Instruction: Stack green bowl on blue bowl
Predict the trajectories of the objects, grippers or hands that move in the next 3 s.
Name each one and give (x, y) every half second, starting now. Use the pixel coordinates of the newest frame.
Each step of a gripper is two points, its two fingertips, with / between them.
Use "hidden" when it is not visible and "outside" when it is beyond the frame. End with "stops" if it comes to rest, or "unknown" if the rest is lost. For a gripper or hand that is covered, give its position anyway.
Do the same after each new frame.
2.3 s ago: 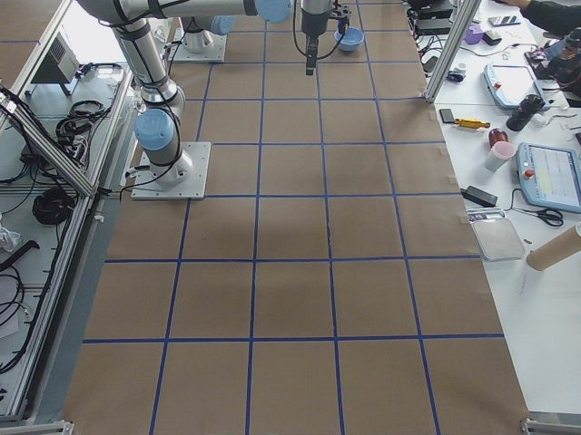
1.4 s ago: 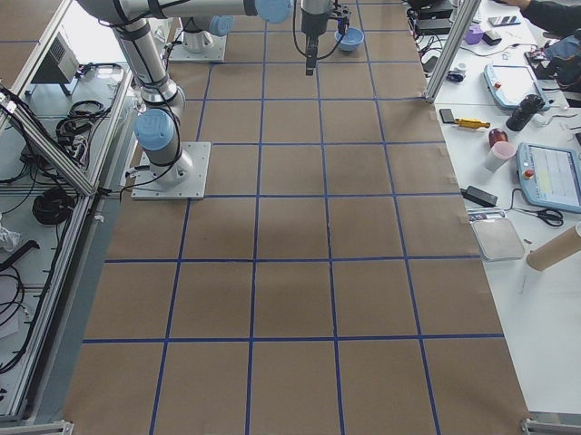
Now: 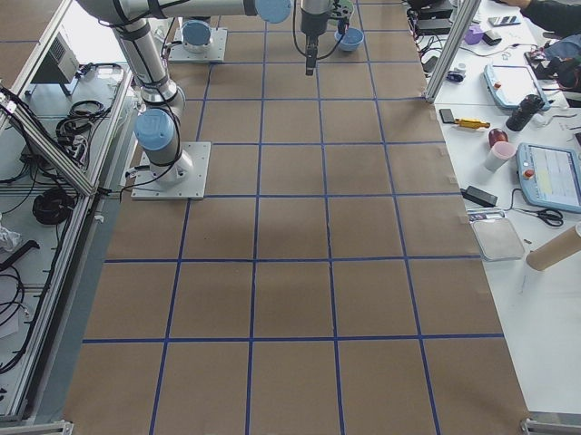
green bowl: (340, 10) (350, 17) (351, 27) (350, 33) stops
right gripper: (333, 13)/(330, 14) (342, 20)/(340, 22) (343, 29)/(340, 31) (345, 29)/(338, 33) outside outside outside

